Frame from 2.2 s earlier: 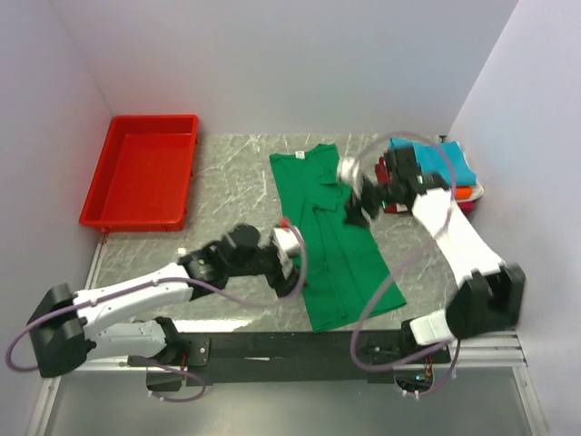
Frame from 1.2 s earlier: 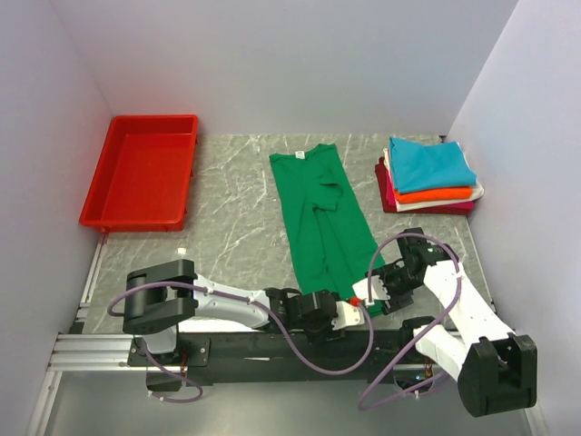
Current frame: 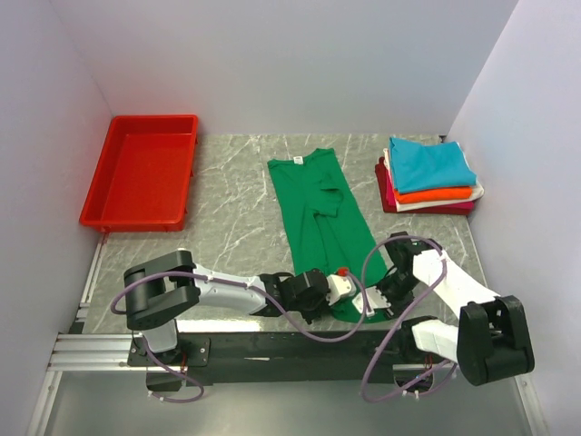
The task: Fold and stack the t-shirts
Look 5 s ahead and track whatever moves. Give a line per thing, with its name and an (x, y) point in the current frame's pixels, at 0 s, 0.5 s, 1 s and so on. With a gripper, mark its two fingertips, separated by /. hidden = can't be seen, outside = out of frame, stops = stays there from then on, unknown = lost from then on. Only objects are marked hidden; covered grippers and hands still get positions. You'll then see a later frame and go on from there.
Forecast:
green t-shirt: (329, 238) (327, 235) (324, 224) (322, 212) (321, 207) (321, 207) (321, 207) (321, 206) (320, 212) (323, 230) (320, 208)
robot's left gripper: (325, 309)/(326, 312) (326, 313)/(327, 315) (322, 287)/(323, 289) (301, 221)/(303, 222) (293, 210)/(296, 212) (267, 176)/(284, 189) (303, 256)/(307, 278) (305, 241)/(310, 258) (302, 255)/(302, 257) (299, 271)/(300, 273) (292, 190)/(293, 192)
robot's right gripper: (392, 312)/(382, 299) (384, 304)/(384, 303) (375, 265)/(375, 265) (354, 205)/(354, 205) (347, 194)/(347, 190) (351, 192)/(356, 175) (363, 251)/(357, 231) (366, 249)/(359, 230) (361, 246)/(361, 246) (368, 267)/(368, 267) (354, 182)/(354, 182)

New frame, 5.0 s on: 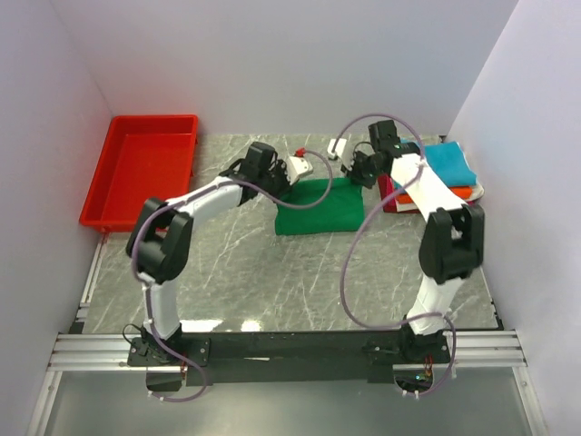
green t-shirt: (320, 206) (320, 199) (320, 199) (320, 199) (321, 199) (327, 195) (369, 168) (394, 156) (417, 148) (429, 157) (434, 161)
robot's left gripper: (292, 190)/(293, 191) (279, 171)/(295, 189) (274, 182)/(292, 184) (284, 216)/(296, 215) (287, 218)/(298, 216) (269, 202)/(288, 203) (233, 208)/(256, 214) (229, 215)/(253, 223) stops
robot's right gripper: (354, 182)/(354, 182) (352, 178)/(359, 169) (350, 183)/(368, 178) (344, 192)/(363, 192) (339, 194)/(345, 195) (351, 183)/(351, 183) (378, 147)/(378, 147) (405, 129)/(405, 129) (433, 125)/(433, 125) (446, 135)/(446, 135) (448, 130)/(477, 119)

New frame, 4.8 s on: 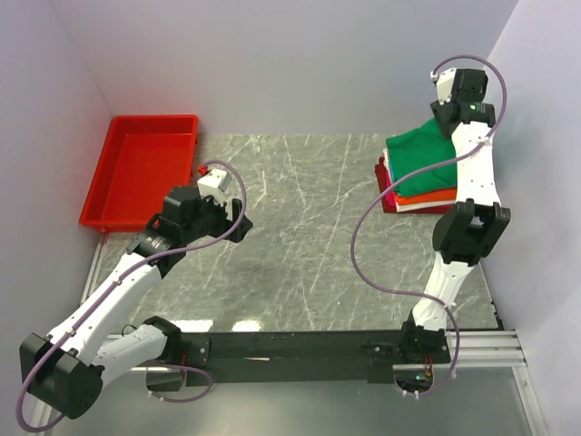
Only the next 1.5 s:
robot's left gripper: (228, 215)/(252, 223) (214, 213)/(244, 219) (161, 207)/(190, 198) (161, 213)/(190, 204)
robot's right gripper: (451, 132)/(469, 124) (427, 134)/(457, 124) (432, 176)/(469, 178) (448, 189)/(484, 201)

